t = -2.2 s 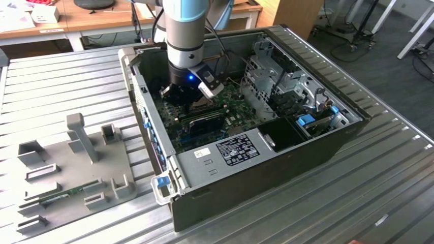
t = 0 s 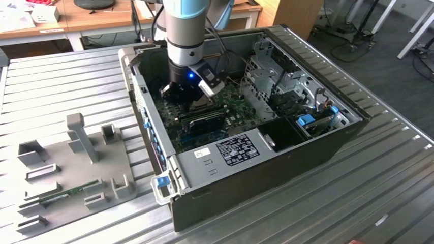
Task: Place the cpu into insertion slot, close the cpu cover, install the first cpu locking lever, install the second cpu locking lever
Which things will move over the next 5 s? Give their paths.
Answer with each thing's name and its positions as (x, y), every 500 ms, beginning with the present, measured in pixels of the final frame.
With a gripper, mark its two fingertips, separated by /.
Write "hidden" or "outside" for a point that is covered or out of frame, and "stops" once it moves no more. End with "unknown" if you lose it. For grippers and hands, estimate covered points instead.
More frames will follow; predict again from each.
gripper: (187, 110)/(187, 110) (187, 108)/(187, 108) (187, 106)/(187, 106) (187, 106)/(187, 106) (190, 105)/(190, 106) (195, 104)/(195, 104) (199, 103)/(199, 103) (201, 102)/(201, 102) (201, 102)/(201, 102) (200, 99)/(200, 99) (200, 97)/(200, 97)

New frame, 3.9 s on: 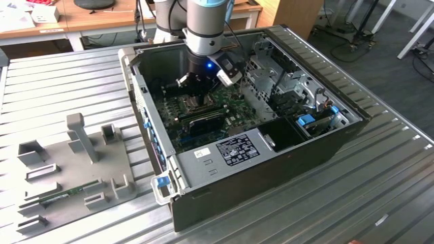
gripper: (201, 102)/(201, 102) (200, 100)/(200, 100) (200, 98)/(200, 98) (200, 97)/(200, 97) (202, 97)/(202, 97) (202, 96)/(202, 96) (202, 95)/(202, 95) (202, 92)/(202, 92) stops

